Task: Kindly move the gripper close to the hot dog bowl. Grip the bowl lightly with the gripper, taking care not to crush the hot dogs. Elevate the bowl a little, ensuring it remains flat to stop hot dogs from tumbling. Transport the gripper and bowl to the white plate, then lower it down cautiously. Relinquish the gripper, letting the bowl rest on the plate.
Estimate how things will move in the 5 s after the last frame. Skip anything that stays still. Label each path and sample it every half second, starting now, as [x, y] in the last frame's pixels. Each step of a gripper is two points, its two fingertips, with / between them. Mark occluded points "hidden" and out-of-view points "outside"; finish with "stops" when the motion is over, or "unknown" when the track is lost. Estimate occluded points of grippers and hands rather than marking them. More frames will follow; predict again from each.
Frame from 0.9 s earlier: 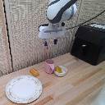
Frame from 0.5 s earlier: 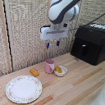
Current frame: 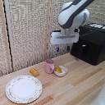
small white bowl: [61, 71] [61, 71] [61, 71] [61, 71] [62, 71] [63, 71] [63, 68] [63, 60] [62, 52] [56, 51] [45, 54]
toy hot dog: [59, 70] [59, 70] [59, 70] [59, 70] [60, 70] [61, 70] [61, 67] [61, 59] [60, 52] [54, 50] [43, 53]
gripper: [69, 50]/[59, 51] [75, 56]/[65, 56] [77, 62]/[67, 63] [77, 69]/[68, 69] [76, 72]/[67, 73] [73, 72]/[67, 72] [71, 70]/[69, 71] [74, 61]/[73, 61] [72, 51]/[72, 51] [62, 48]/[62, 48] [51, 48]/[51, 48]

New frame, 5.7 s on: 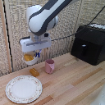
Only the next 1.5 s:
small white bowl: [30, 58] [25, 70] [23, 81] [25, 87]
toy hot dog: [28, 58] [23, 69] [21, 80] [23, 86]
gripper: [38, 57]/[38, 57] [33, 67]/[32, 68] [30, 79]/[29, 79] [31, 85]/[31, 85]

